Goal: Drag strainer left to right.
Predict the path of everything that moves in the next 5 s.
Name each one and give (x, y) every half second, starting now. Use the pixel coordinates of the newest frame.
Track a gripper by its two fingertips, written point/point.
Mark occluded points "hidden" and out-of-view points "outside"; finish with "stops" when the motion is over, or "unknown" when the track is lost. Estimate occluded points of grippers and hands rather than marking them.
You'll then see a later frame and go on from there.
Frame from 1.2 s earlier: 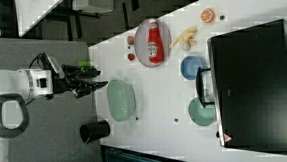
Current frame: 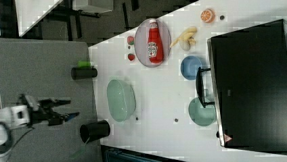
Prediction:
green oval strainer: (121, 100) (121, 100) (121, 100) (122, 101) (123, 101) (128, 100) (139, 98) (150, 96) (160, 95) (170, 94) (173, 94)
robot gripper: (71, 102)/(79, 113) (91, 99)/(96, 113) (111, 95)/(113, 110) (122, 93)/(124, 109) (126, 92)/(128, 110) (132, 90)/(135, 109) (144, 88)/(146, 107) (156, 85)/(157, 106) (167, 83)/(169, 105) (179, 81)/(181, 104) (173, 82)/(176, 103)

